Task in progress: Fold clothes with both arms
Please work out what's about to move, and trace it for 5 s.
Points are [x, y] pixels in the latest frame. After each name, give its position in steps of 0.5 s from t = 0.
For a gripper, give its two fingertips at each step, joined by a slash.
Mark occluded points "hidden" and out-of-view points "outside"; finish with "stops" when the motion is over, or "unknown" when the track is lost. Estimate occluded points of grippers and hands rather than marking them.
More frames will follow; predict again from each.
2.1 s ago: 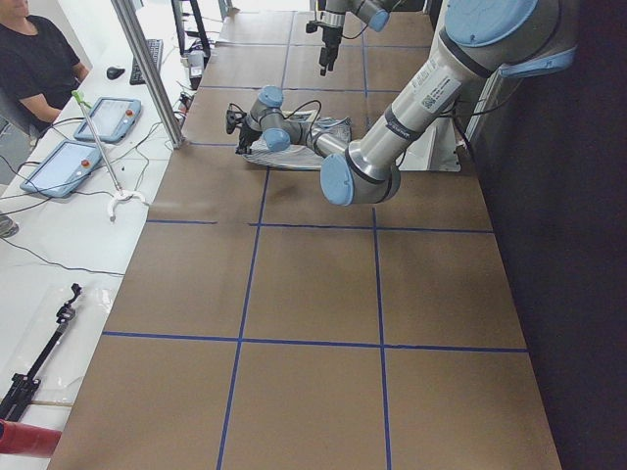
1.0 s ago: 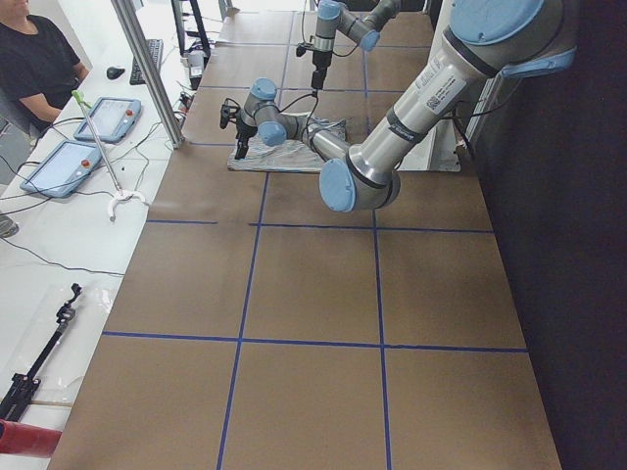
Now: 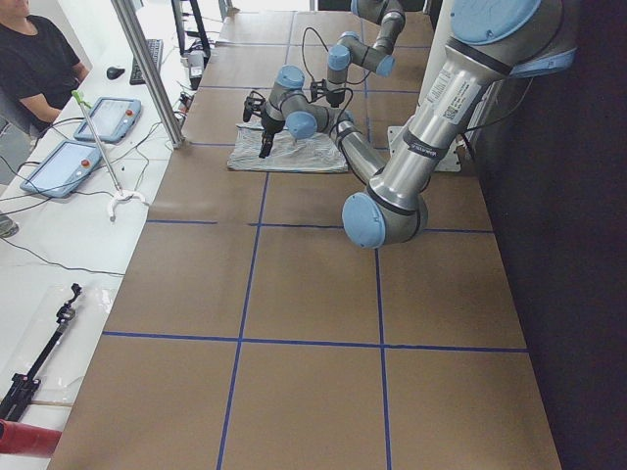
robot's right gripper: [335, 129]/[334, 114] [337, 129]/[335, 114] [335, 127]/[333, 111] [331, 117]/[329, 102] [325, 111]/[323, 97] [314, 126]/[311, 110] [314, 128]/[311, 112] [308, 118]/[305, 102] [304, 103]/[300, 88] [281, 119]/[278, 104] [277, 130]/[274, 115]

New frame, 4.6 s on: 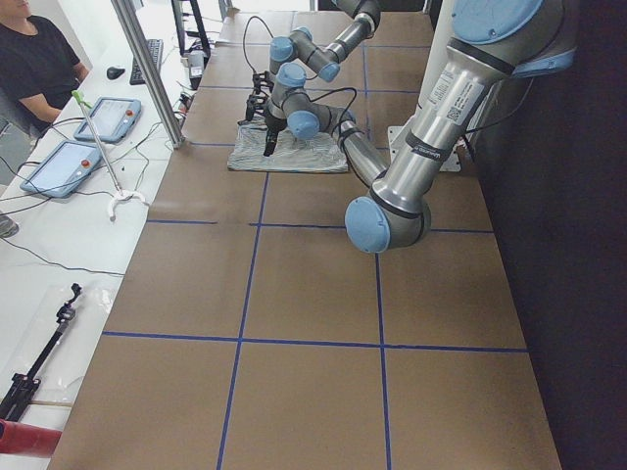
robot's left gripper: [267, 155]/[270, 136] [270, 155]/[274, 135] [270, 154]/[274, 134] [271, 154]/[274, 134] [284, 154]/[283, 134] [337, 163]/[327, 147] [346, 169]/[334, 156] [344, 172]/[332, 160] [340, 170]/[335, 164] [338, 165]/[338, 165] [336, 163]/[335, 163]
robot's right gripper: [279, 121]/[277, 107] [277, 130]/[275, 115] [274, 125]/[270, 110] [266, 108]/[261, 93] [270, 106]/[266, 93] [282, 100]/[281, 88] [287, 100]/[286, 89] [287, 100]/[287, 89] [287, 99]/[287, 88] [289, 98]/[289, 86] [300, 107]/[306, 97]

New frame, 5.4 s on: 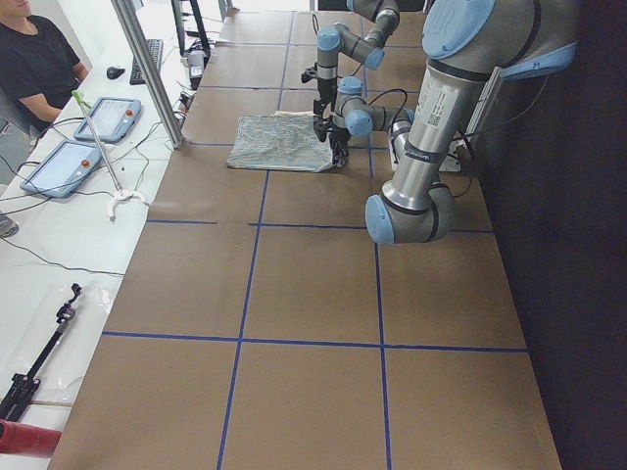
striped shirt: [286, 143] [286, 143] [286, 143] [286, 143] [286, 143] [286, 143] [286, 142] [291, 142] [297, 141] [311, 144] [306, 145]
robot's left gripper: [335, 163]/[335, 163] [335, 161]/[335, 161] [335, 160]/[335, 160] [335, 160]/[335, 160] [335, 160]/[335, 160] [335, 161]/[335, 160] [335, 160]/[335, 160] [336, 157]/[336, 157] [352, 151]/[351, 151] [368, 150]/[368, 150] [352, 152]/[352, 152]
robot's right gripper: [321, 123]/[333, 114] [331, 131]/[344, 122] [331, 131]/[344, 122] [330, 133]/[343, 123] [331, 133]/[342, 126] [334, 132]/[338, 129] [334, 130]/[336, 129] [334, 128]/[336, 128] [342, 125]/[343, 124] [359, 125]/[360, 124] [347, 123]/[348, 123]

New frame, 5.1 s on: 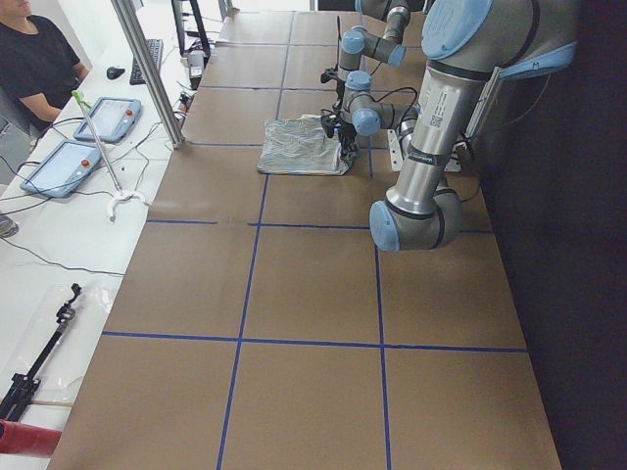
striped shirt: [305, 146] [301, 147] [296, 146] [291, 145] [286, 144] stops
robot's left gripper: [344, 155]/[344, 155] [330, 158]/[330, 158] [313, 156]/[313, 156] [255, 166]/[253, 161] [244, 173]/[238, 156] [237, 176]/[235, 156] [209, 196]/[216, 175] [205, 257]/[221, 231] [236, 306]/[253, 276] [243, 330]/[262, 300] [248, 346]/[266, 315]
robot's right gripper: [341, 123]/[342, 123] [330, 129]/[331, 128] [306, 124]/[307, 124] [264, 124]/[270, 121] [247, 117]/[260, 109] [246, 94]/[256, 84] [261, 44]/[264, 34] [290, 15]/[289, 8] [308, 10]/[308, 4] stops

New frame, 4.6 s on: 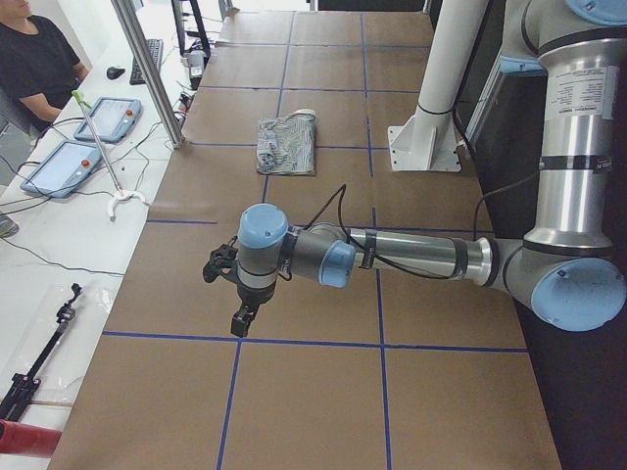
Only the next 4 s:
robot's left gripper: [243, 333]/[262, 303] [249, 348]/[266, 317] [256, 363]/[272, 330] [259, 365]/[274, 332] [265, 341]/[278, 307] [271, 334]/[282, 301] [271, 335]/[283, 301] [274, 335]/[281, 301] [277, 332]/[280, 297]

